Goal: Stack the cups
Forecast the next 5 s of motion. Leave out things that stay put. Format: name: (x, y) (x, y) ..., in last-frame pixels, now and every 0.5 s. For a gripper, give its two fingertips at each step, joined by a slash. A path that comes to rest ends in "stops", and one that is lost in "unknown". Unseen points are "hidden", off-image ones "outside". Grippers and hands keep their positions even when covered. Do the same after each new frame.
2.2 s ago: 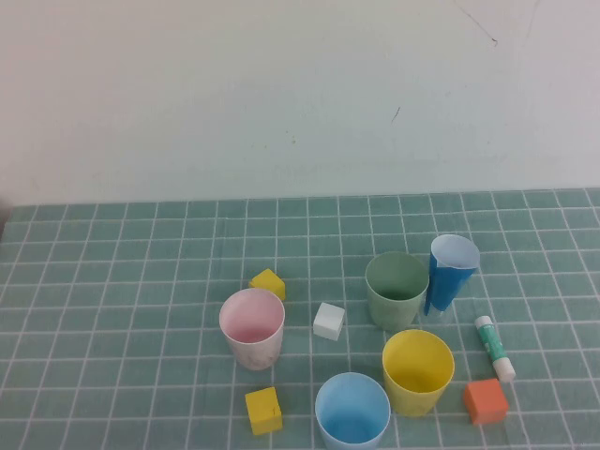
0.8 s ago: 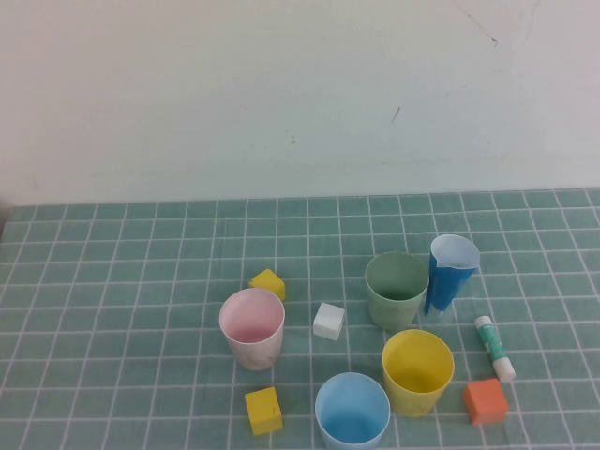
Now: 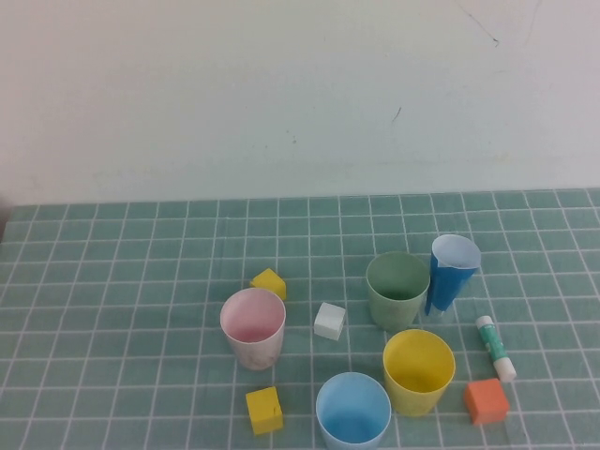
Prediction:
pink cup: (252, 328) (252, 328) (252, 328) (255, 321) (262, 305) (269, 288) (303, 330) (343, 389) (338, 374) (342, 392) (350, 403)
robot's left gripper: outside (80, 246)/(80, 246) (210, 287)/(231, 294) (214, 278)/(259, 296) (217, 308)/(250, 324) (235, 310)/(236, 310) (283, 301)/(284, 302) (311, 363)/(312, 363) (313, 348)/(314, 349) (309, 354)/(318, 361) (305, 305)/(327, 324)

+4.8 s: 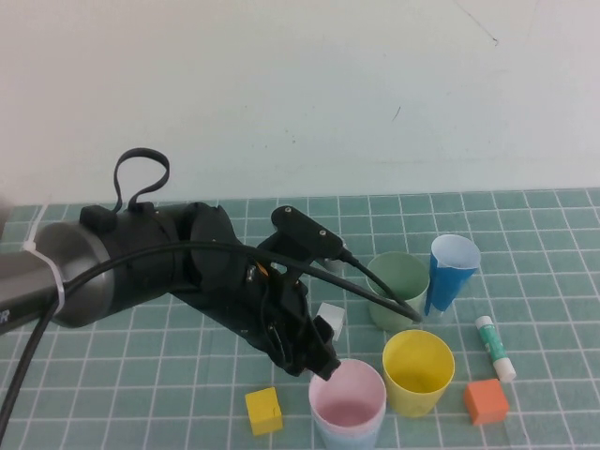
robot's left gripper: (302, 336)/(327, 358) (302, 259)/(304, 261) (220, 301)/(221, 301) (159, 396)/(159, 396) (156, 387)/(156, 387) (161, 389)/(161, 389) (176, 400)/(176, 400) (177, 394)/(177, 394) (152, 355)/(152, 355) (135, 364)/(135, 364) (140, 372)/(140, 372)
robot's right gripper: outside outside (508, 301)/(508, 301) (394, 253)/(394, 253) (396, 239)/(403, 211) (393, 280)/(399, 251) (392, 276)/(394, 264) (397, 269)/(397, 268) (419, 181)/(419, 181) (386, 222)/(390, 207) (397, 288)/(402, 256)

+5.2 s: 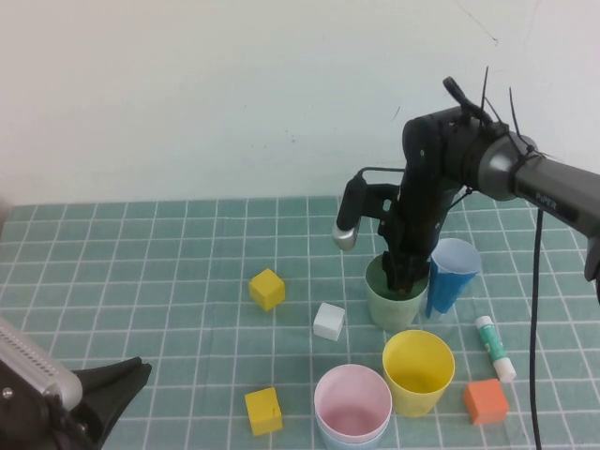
green cup: (397, 291) (398, 273) (401, 225) (408, 228) (419, 287) (430, 346) (425, 354) (419, 363) stops
robot's left gripper: (144, 370)/(144, 371) (149, 371)/(149, 371) (150, 365)/(151, 366) (151, 365)/(151, 365) (149, 369)/(149, 369) (149, 369)/(149, 369) (149, 369)/(149, 369) (150, 366)/(150, 366) (150, 364)/(150, 364) (149, 353)/(149, 353) (133, 345)/(133, 345)
robot's right gripper: (397, 291)/(401, 269) (400, 277)/(400, 276) (392, 190)/(392, 188) (411, 240)/(411, 239) (430, 321)/(430, 319) (426, 327)/(426, 325) (427, 335)/(428, 314) (434, 275)/(439, 258) (494, 156)/(494, 156) outside outside

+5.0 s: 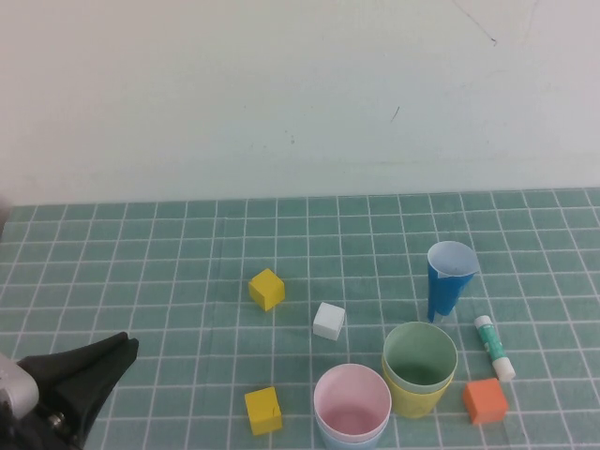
green cup: (419, 363) (419, 363) (419, 363) (425, 367) (431, 370) (423, 337) (393, 319) (370, 374) (366, 370) (355, 380) (349, 391)
yellow cup: (417, 372) (417, 372) (417, 372) (421, 376) (426, 380) (415, 348) (383, 333) (364, 391) (361, 384) (351, 390) (349, 399)
robot's left gripper: (133, 345)/(133, 345) (134, 357)/(134, 357) (133, 359)/(133, 359) (133, 362)/(133, 362) stops
robot's right gripper: outside (446, 310)/(446, 310) (448, 352)/(460, 329) (422, 356)/(455, 326) (434, 369)/(443, 361) (429, 334)/(430, 332) (380, 298)/(381, 295) (370, 358)/(371, 355) (360, 352)/(360, 349) (356, 351)/(359, 336) (355, 291)/(358, 276)

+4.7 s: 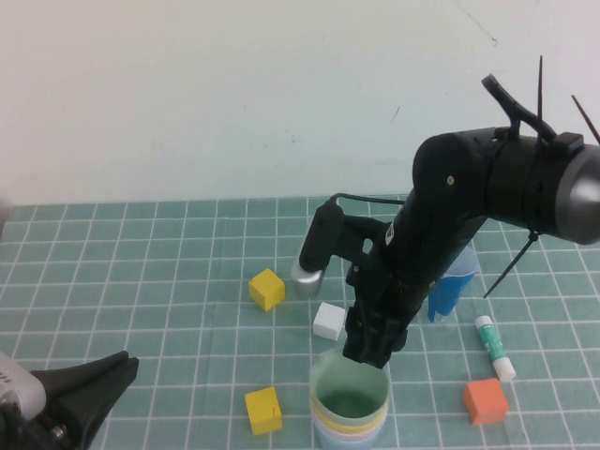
robot's left gripper: (133, 364)/(133, 364) (130, 373)/(130, 373) (129, 379)/(129, 379) (125, 396)/(125, 397) (124, 399)/(124, 399) (98, 392)/(98, 392) outside outside outside stops
robot's right gripper: (351, 355)/(358, 326) (410, 192)/(411, 190) outside outside outside stops

